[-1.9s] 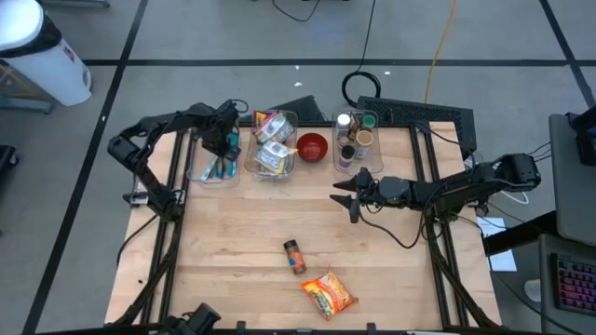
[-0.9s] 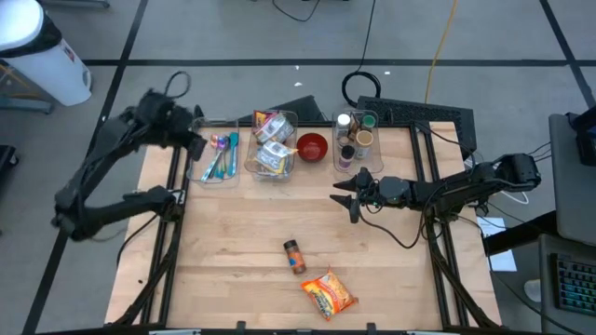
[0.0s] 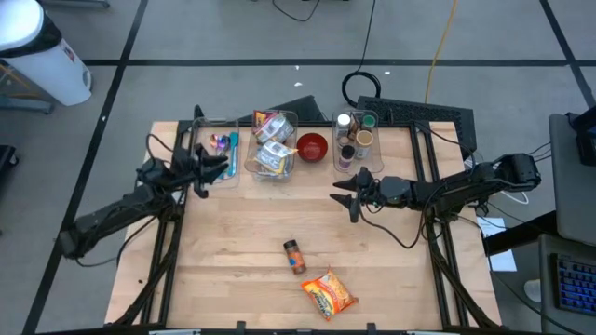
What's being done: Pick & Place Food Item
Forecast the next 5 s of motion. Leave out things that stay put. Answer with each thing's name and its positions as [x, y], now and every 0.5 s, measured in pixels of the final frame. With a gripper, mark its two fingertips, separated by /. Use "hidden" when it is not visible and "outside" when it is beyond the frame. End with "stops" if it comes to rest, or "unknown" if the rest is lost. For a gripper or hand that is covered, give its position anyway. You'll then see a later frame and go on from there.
orange snack bag: [329, 294] [329, 294] [329, 294] [329, 294] [329, 294] [329, 294] [329, 294] [329, 295] [329, 295] [327, 274] [326, 249]
robot's left gripper: [228, 158]/[228, 164] [239, 166]/[240, 174] [240, 165]/[241, 173] [246, 170]/[247, 178] [264, 201]/[263, 209] [273, 223]/[272, 231] [280, 235]/[279, 244] [293, 244]/[293, 253] [294, 244]/[294, 253] [298, 236]/[298, 245] [307, 216]/[307, 225]
robot's right gripper: [329, 194]/[332, 184] [328, 189]/[331, 179] [328, 190]/[331, 179] [328, 190]/[331, 179] [324, 204]/[323, 191] [332, 241]/[325, 223] [336, 269]/[329, 255] [334, 282]/[327, 270] [329, 274]/[329, 273] [329, 266]/[329, 266] [333, 237]/[333, 237]

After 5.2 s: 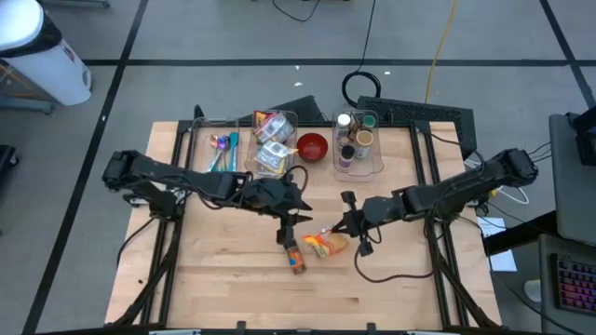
orange snack bag: [326, 243] [323, 234] [320, 229] [322, 230] [312, 212] [302, 194] [278, 126] [274, 129] [277, 139] stops
robot's left gripper: [311, 210]/[312, 219] [322, 209]/[322, 217] [319, 214]/[319, 223] [316, 215]/[316, 222] [316, 218]/[316, 219] [297, 189]/[297, 189] [271, 119]/[271, 119] [274, 123]/[274, 123] [279, 134]/[279, 134] [280, 136]/[280, 137] [278, 131]/[280, 139]
robot's right gripper: [331, 232]/[331, 232] [326, 224]/[326, 224] [325, 221]/[325, 221] [323, 220]/[323, 220] [323, 220]/[323, 220] [334, 217]/[331, 205] [338, 204]/[338, 190] [336, 202]/[337, 190] stops

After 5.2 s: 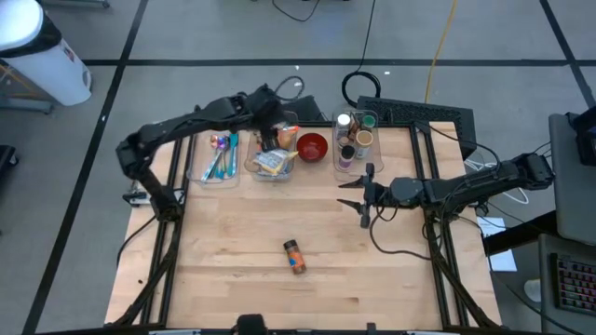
robot's left gripper: [274, 118]/[277, 130] [261, 110]/[266, 123] [273, 141]/[275, 154] [284, 152]/[286, 166] [295, 169]/[295, 182] [294, 192]/[294, 206] [280, 202]/[281, 217] [271, 224]/[272, 239] [273, 237]/[275, 251] [272, 245]/[272, 260] [261, 219]/[261, 233]
robot's right gripper: [337, 199]/[338, 187] [337, 199]/[338, 187] [337, 198]/[338, 187] [330, 198]/[332, 188] [313, 215]/[312, 204] [303, 234]/[302, 222] [300, 244]/[302, 228] [297, 278]/[295, 260] [297, 272]/[293, 251] [297, 258]/[294, 237] [288, 239]/[289, 216]

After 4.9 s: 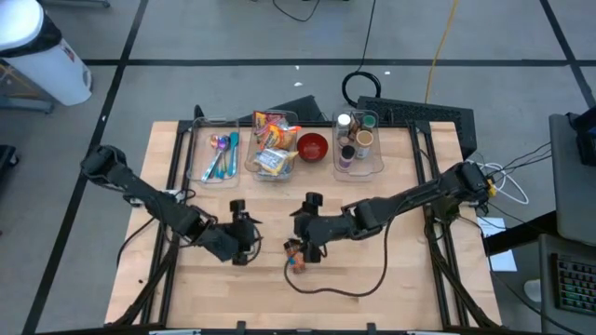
robot's left gripper: [263, 225]/[264, 239] [258, 202]/[258, 217] [258, 188]/[259, 202] [259, 197]/[259, 211] [258, 212]/[257, 226] [255, 220]/[254, 235] stops
robot's right gripper: [290, 239]/[291, 217] [279, 238]/[280, 213] [288, 243]/[288, 222] [275, 256]/[279, 238] [261, 268]/[264, 253] [265, 277]/[267, 265] [283, 244]/[292, 229] [286, 251]/[298, 240] [288, 258]/[300, 247] [291, 259]/[302, 248] [303, 252]/[313, 239]

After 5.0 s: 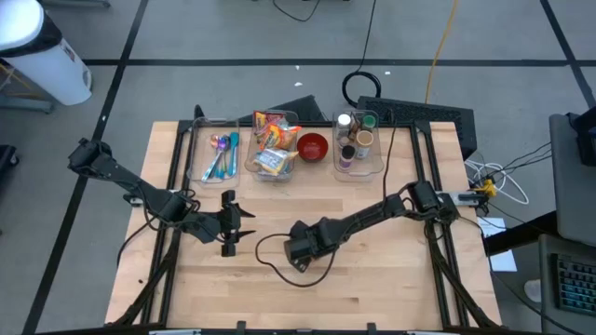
orange spice jar with black cap: [303, 255] [304, 254] [306, 253] [307, 253] [307, 252] [306, 247] [294, 231] [282, 214] [272, 201] [272, 201] [272, 185]
robot's left gripper: [256, 217]/[256, 231] [256, 217]/[256, 231] [256, 217]/[256, 232] [256, 217]/[256, 232] [256, 217]/[256, 231] [256, 218]/[257, 232] [257, 211]/[257, 226] [253, 184]/[255, 199] [264, 187]/[264, 202] [271, 190]/[270, 205] [246, 166]/[248, 182]
robot's right gripper: [303, 252]/[313, 239] [301, 254]/[310, 240] [299, 255]/[308, 240] [299, 258]/[306, 243] [313, 255]/[319, 240] [315, 252]/[319, 241] [298, 247]/[301, 236] [279, 212]/[282, 200] [274, 209]/[277, 197] [274, 210]/[276, 198] [271, 194]/[274, 181]

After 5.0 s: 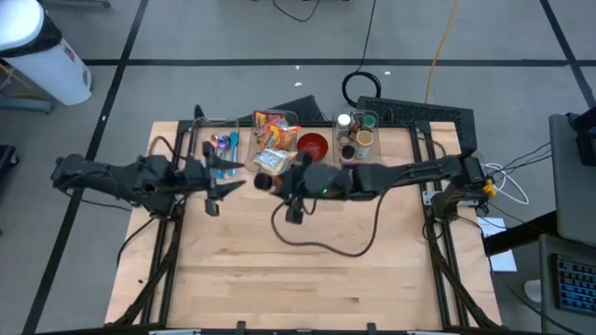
orange spice jar with black cap: [272, 185] [278, 170] [277, 168] [276, 174] [276, 176] [276, 175] [273, 173] [261, 162] [268, 162] [276, 163] [279, 164]
robot's left gripper: [246, 166]/[248, 182] [245, 146]/[250, 161] [268, 158]/[268, 184] [275, 162]/[273, 188] [286, 164]/[284, 185] [285, 167]/[284, 182] [283, 165]/[282, 181] [266, 151]/[269, 166] [270, 149]/[274, 162] [282, 149]/[286, 162] [284, 152]/[287, 165]
robot's right gripper: [271, 194]/[274, 181] [276, 175]/[279, 163] [274, 175]/[277, 162] [273, 183]/[274, 170] [273, 185]/[274, 172] [273, 185]/[274, 172] [272, 186]/[275, 168] [274, 178]/[278, 157] [274, 166]/[280, 144] [272, 167]/[277, 146] [274, 165]/[278, 151]

